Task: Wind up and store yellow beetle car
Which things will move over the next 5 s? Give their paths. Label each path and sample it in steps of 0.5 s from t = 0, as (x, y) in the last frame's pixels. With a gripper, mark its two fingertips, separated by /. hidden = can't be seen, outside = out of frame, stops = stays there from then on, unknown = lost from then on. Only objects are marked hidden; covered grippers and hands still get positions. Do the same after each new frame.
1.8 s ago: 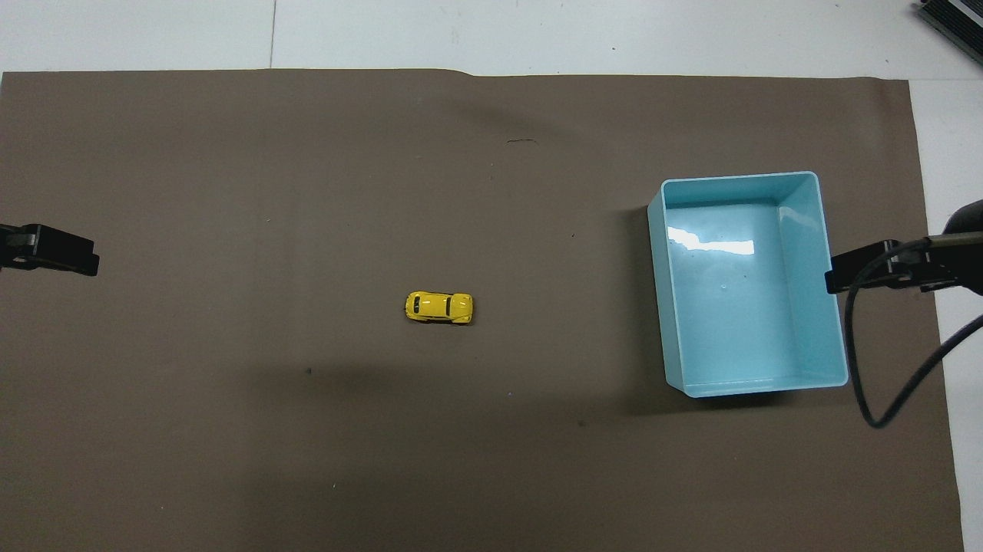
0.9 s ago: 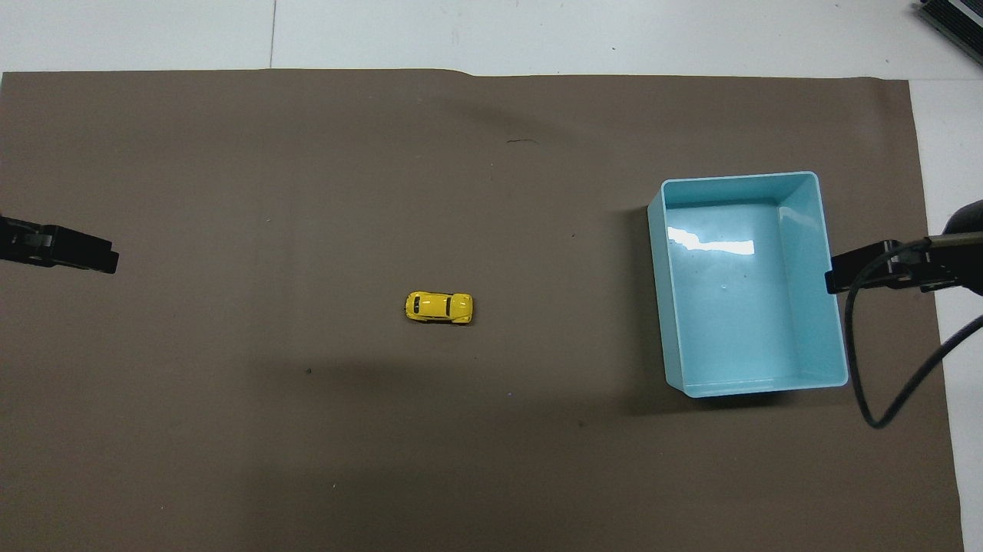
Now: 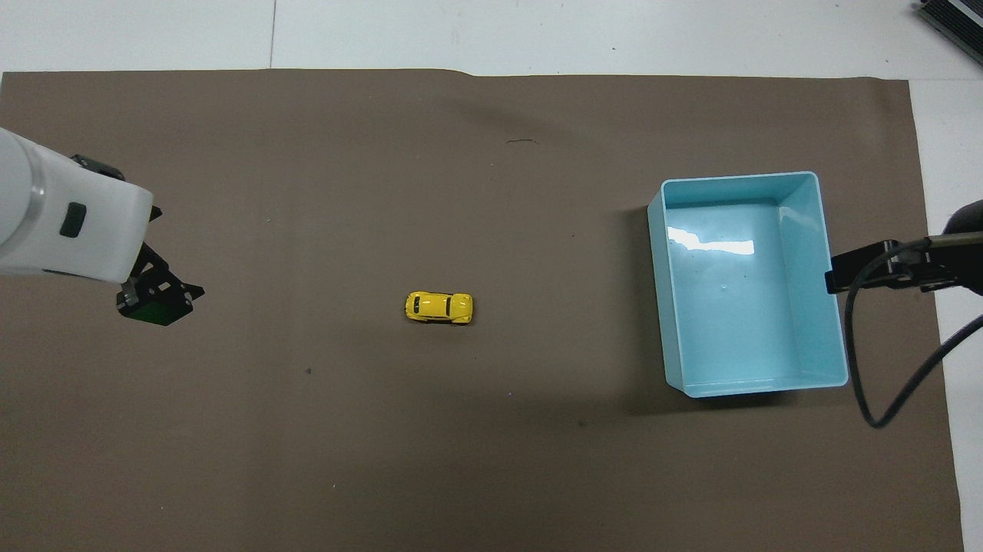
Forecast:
yellow beetle toy car: (439, 308) (439, 308) (439, 308) (439, 308) (439, 308) hidden hidden hidden (392, 302) (384, 301) (357, 299)
robot's left gripper: (180, 292)/(136, 218) (288, 290)/(265, 217) (377, 288)/(370, 224) (403, 306)/(395, 249) (426, 332)/(420, 277) (432, 331)/(427, 290) (429, 318)/(426, 292) (418, 316)/(414, 290) (396, 314)/(392, 288) (370, 312)/(367, 286) (347, 310)/(345, 284)

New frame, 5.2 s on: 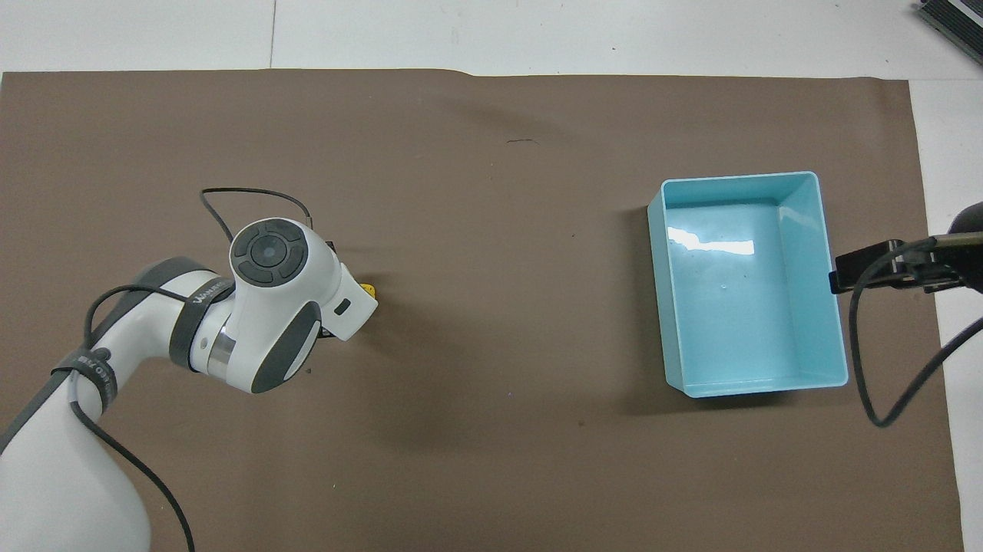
yellow beetle toy car: (344, 297) (381, 302) (527, 304) (609, 304) (625, 304) stops
robot's left gripper: (330, 308)/(328, 282) (314, 318)/(309, 262) (286, 276)/(251, 223) (199, 240)/(130, 208) (151, 232)/(64, 224) (131, 250)/(37, 244) (113, 248)/(24, 251) (109, 257)/(15, 259) (100, 257)/(7, 260) stops
robot's right gripper: (926, 282)/(838, 282) (925, 282)/(837, 283) (925, 282)/(837, 285) (910, 281)/(829, 303) (868, 263)/(804, 315) (819, 246)/(782, 317) (732, 247)/(717, 319) (682, 246)/(676, 311) (662, 249)/(656, 310) (643, 254)/(637, 311) (634, 258)/(629, 312)

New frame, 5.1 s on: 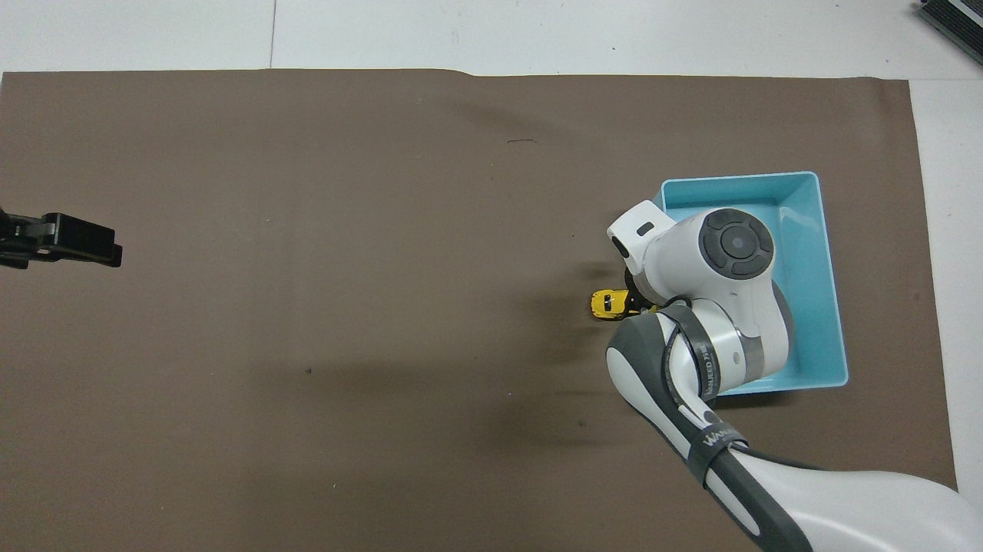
yellow beetle toy car: (625, 304) (625, 304) (624, 303) (615, 299) (602, 287) (653, 278) (711, 273) (733, 288) (724, 301) stops
robot's right gripper: (629, 259)/(624, 313) (622, 269)/(618, 314) (620, 286)/(618, 313) (607, 285)/(605, 310) (595, 272)/(593, 299) (650, 262)/(646, 290) (712, 255)/(710, 284) (729, 273)/(729, 301) (719, 285)/(720, 311) (717, 290)/(718, 315) (722, 265)/(723, 319)

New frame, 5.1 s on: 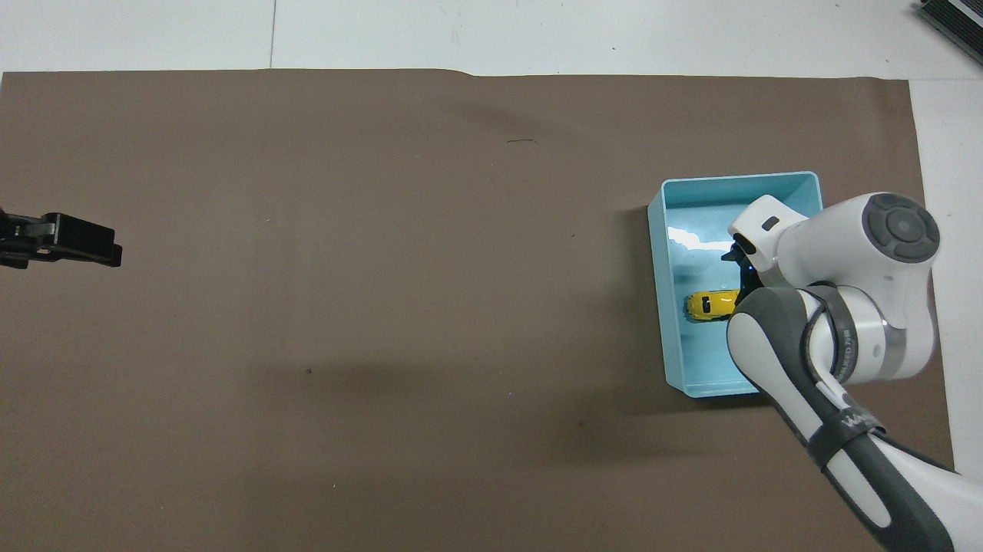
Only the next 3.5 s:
robot's right gripper: (727, 261)/(727, 316) (763, 243)/(750, 302) (832, 252)/(791, 307) (914, 252)/(844, 288) (960, 259)/(874, 270) outside/(908, 244) outside/(901, 241) outside/(913, 240)

